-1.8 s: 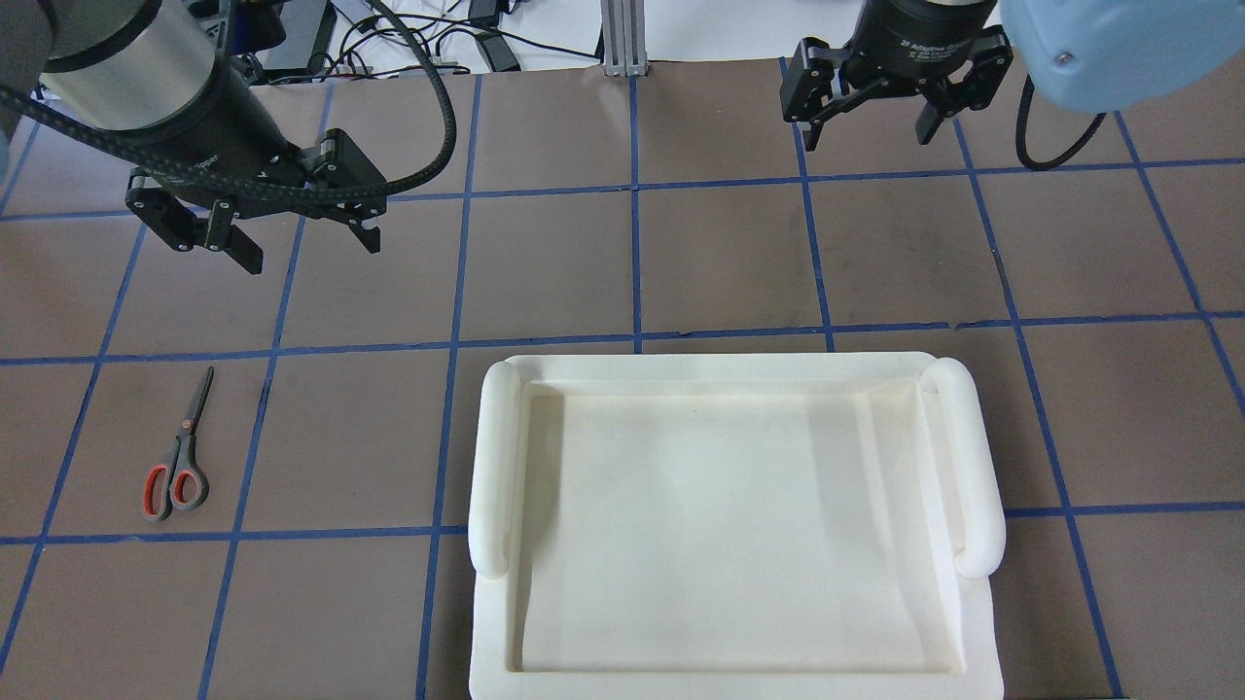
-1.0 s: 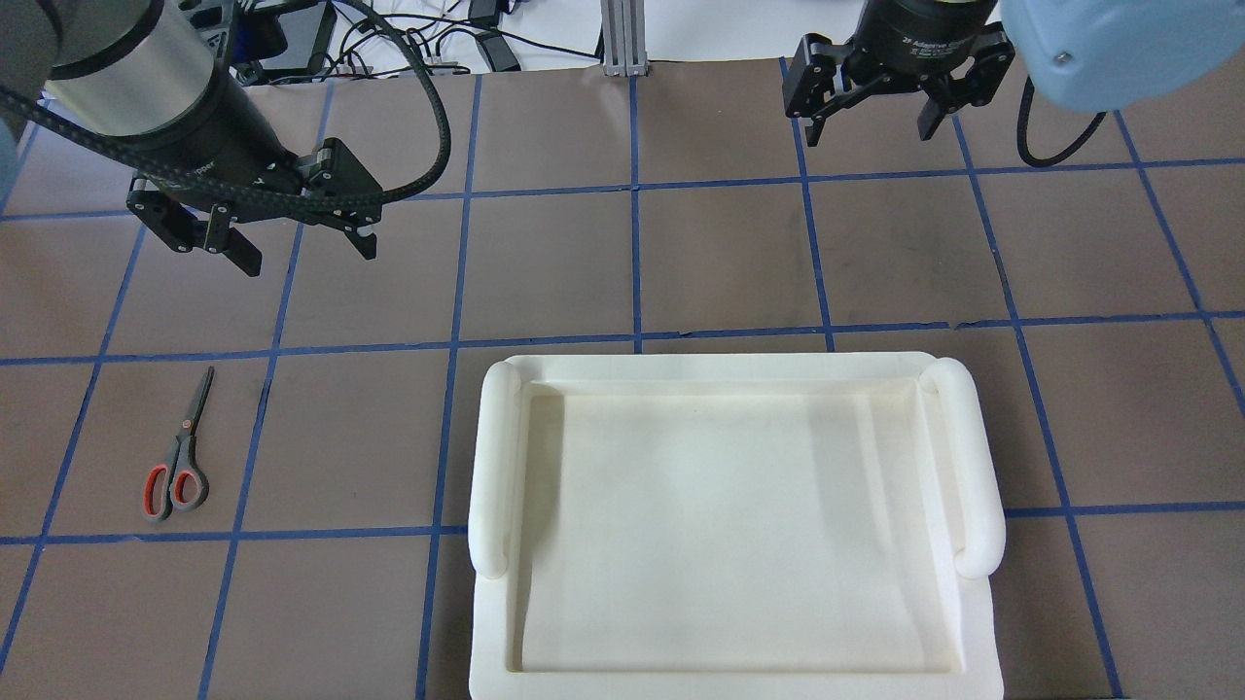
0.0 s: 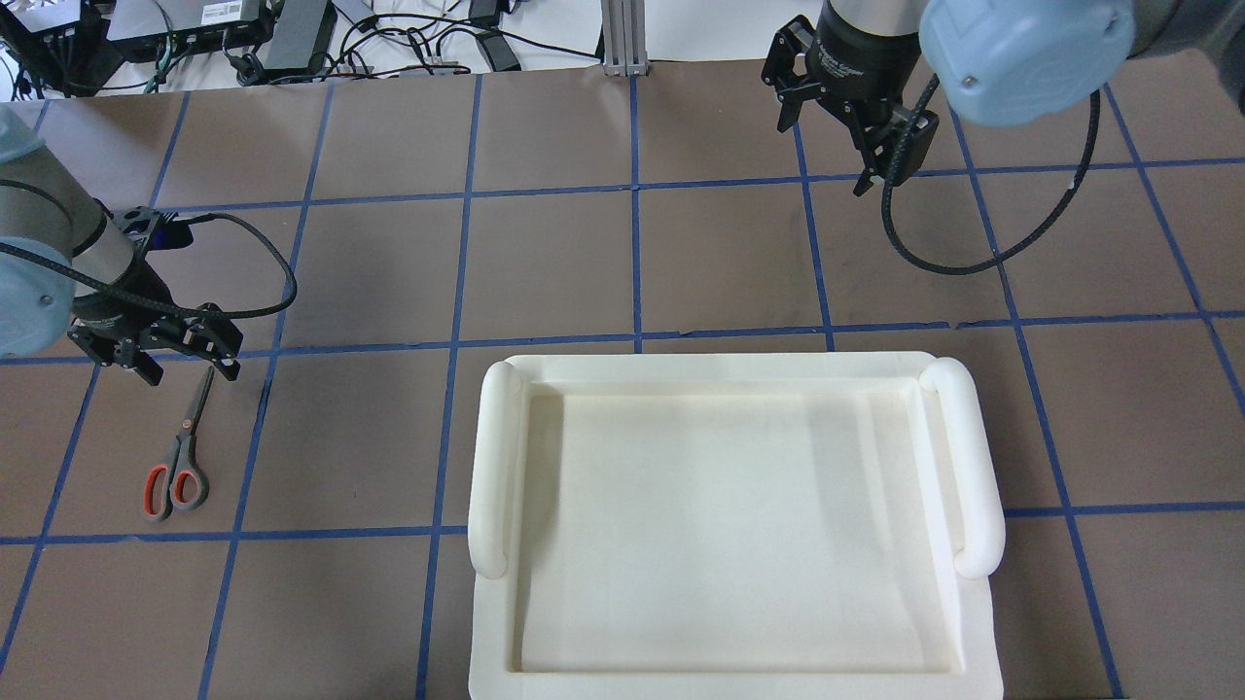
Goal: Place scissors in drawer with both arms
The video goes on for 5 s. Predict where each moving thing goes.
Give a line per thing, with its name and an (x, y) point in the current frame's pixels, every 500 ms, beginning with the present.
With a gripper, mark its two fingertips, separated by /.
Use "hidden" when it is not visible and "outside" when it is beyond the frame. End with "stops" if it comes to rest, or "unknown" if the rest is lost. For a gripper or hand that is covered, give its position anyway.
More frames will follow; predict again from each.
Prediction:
red and grey scissors: (181, 455) (181, 455) (181, 455) (181, 455) (181, 455) (181, 455) (178, 450) (171, 439) (164, 428) (150, 362) (136, 295)
robot's left gripper: (161, 381)/(234, 376) (138, 413)/(199, 409) (154, 429)/(209, 426) (153, 441)/(205, 440) (156, 447)/(203, 445) (159, 447)/(208, 444) (165, 446)/(207, 444) (175, 445)/(196, 444) (159, 419)/(180, 419) (101, 350)/(123, 353) (111, 272)/(131, 284)
robot's right gripper: (788, 131)/(856, 190) (723, 195)/(763, 261) (703, 255)/(726, 320) (689, 289)/(704, 351) (692, 309)/(705, 368) (692, 318)/(705, 376) (688, 325)/(701, 382) (685, 335)/(697, 391) (685, 340)/(697, 395) stops

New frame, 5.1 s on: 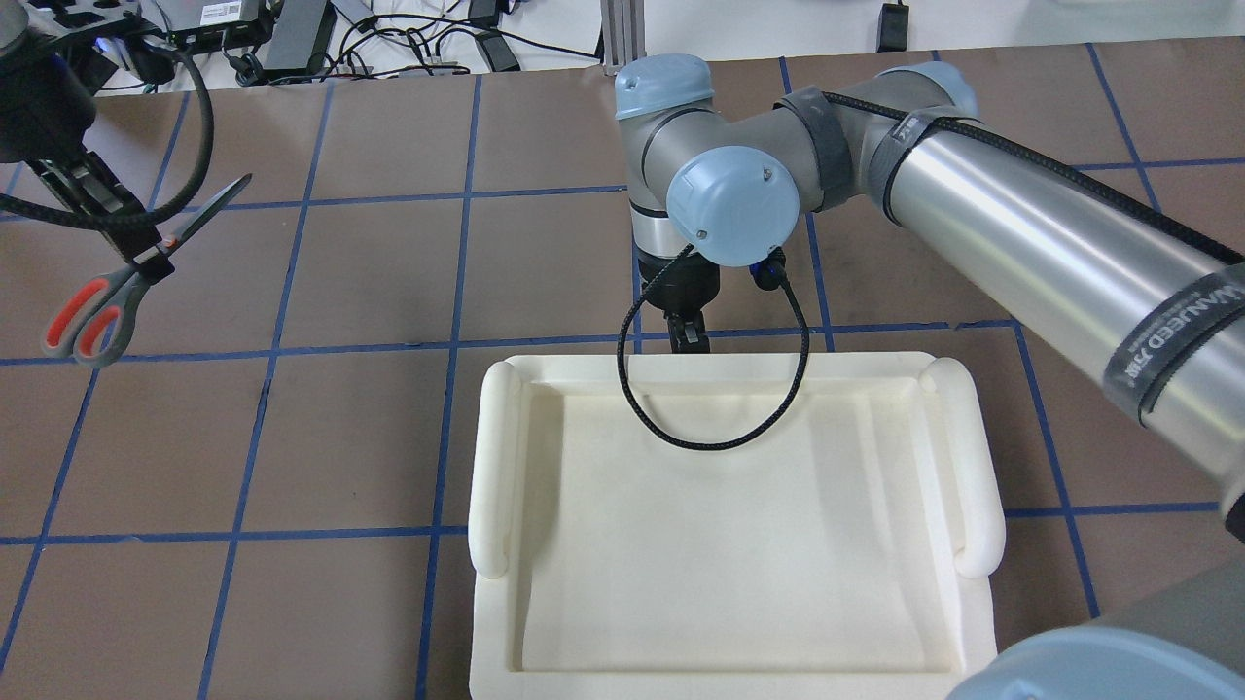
red and grey scissors: (132, 278) (167, 265) (200, 253) stops
wooden drawer with white handle: hidden hidden (700, 450) (696, 432) (692, 411) (696, 394) (698, 377) (698, 368) (697, 359) (698, 349) (698, 341)
robot's left gripper: (147, 261)/(165, 277) (232, 253)/(236, 276) (223, 234)/(220, 260) stops
robot's right gripper: (686, 352)/(698, 405) (680, 341)/(694, 395) (671, 315)/(690, 371) (663, 294)/(685, 348) (657, 274)/(679, 327) (661, 256)/(685, 309) (665, 239)/(690, 291) (662, 229)/(688, 281) (659, 223)/(687, 274) (663, 210)/(692, 260) (662, 203)/(691, 253)

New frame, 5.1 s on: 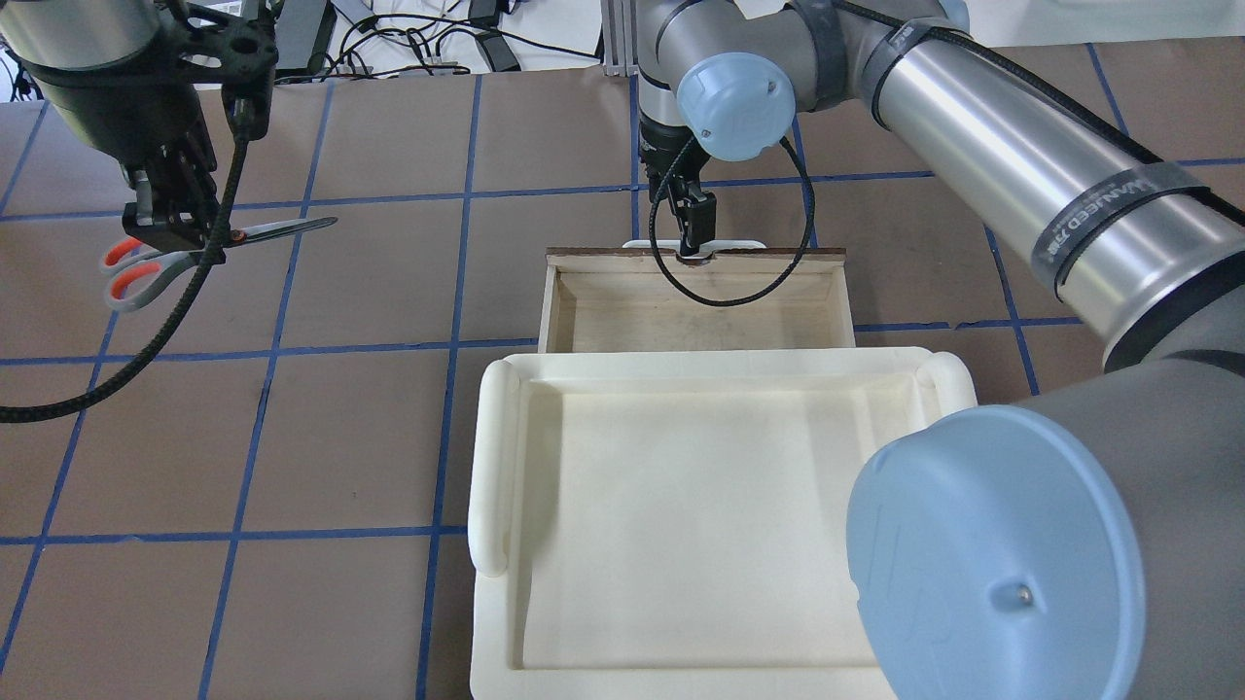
red and grey scissors: (198, 255) (198, 255) (249, 253) (318, 257) (433, 285) (548, 312) (646, 336) (665, 344) (671, 350) stops
robot's left gripper: (219, 236)/(215, 262) (219, 236)/(215, 262) (231, 234)/(227, 260) (348, 237)/(345, 262) (510, 271)/(510, 294) (605, 295)/(606, 317) (655, 326)/(657, 349) (673, 336)/(674, 358) (681, 335)/(682, 368) (682, 301)/(687, 369) (626, 209)/(660, 286)
robot's right gripper: (662, 202)/(690, 252) (665, 187)/(694, 240) (701, 145)/(761, 192) (772, 109)/(860, 135) (795, 84)/(891, 88) (835, 90)/(932, 81) (838, 112)/(932, 102) (838, 113)/(932, 102) (838, 113)/(932, 102) (835, 111)/(929, 100) (838, 119)/(936, 114)

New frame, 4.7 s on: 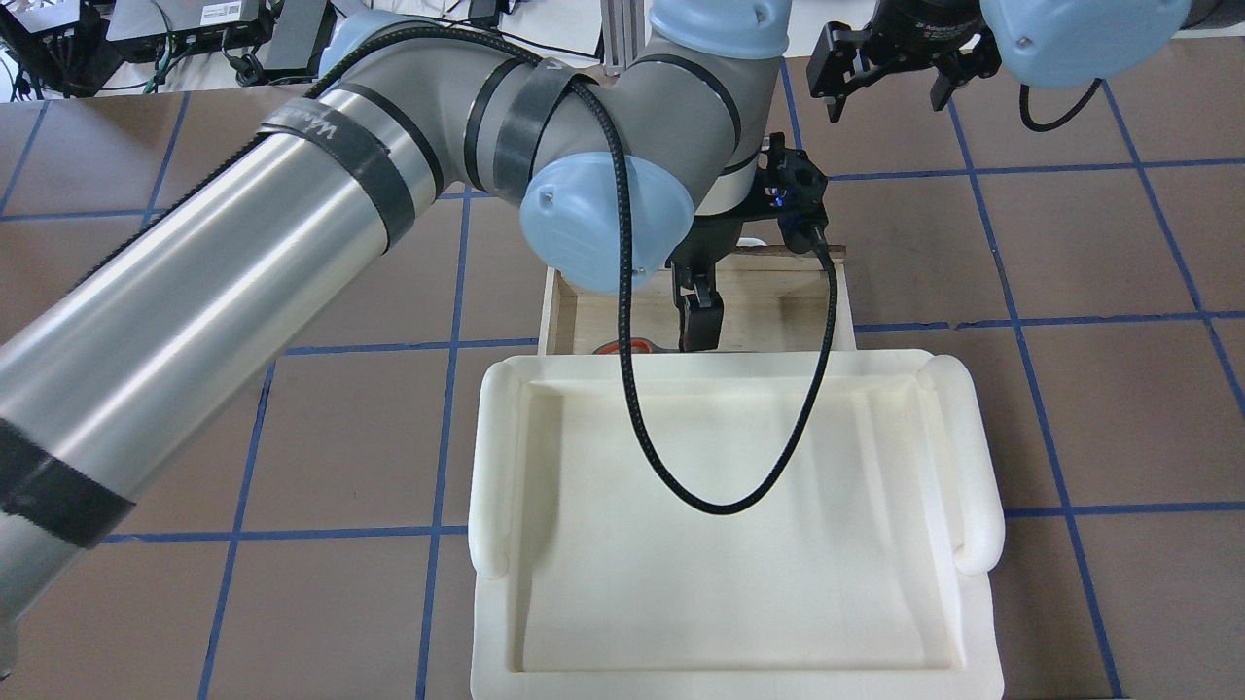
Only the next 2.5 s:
robot's left gripper: (675, 271)/(689, 346) (574, 168)/(624, 243) (445, 171)/(542, 201) (302, 203)/(414, 209) (264, 206)/(378, 201) (280, 197)/(390, 193)
robot's right gripper: (836, 112)/(931, 102) (835, 133)/(936, 131) (820, 155)/(921, 159) stops

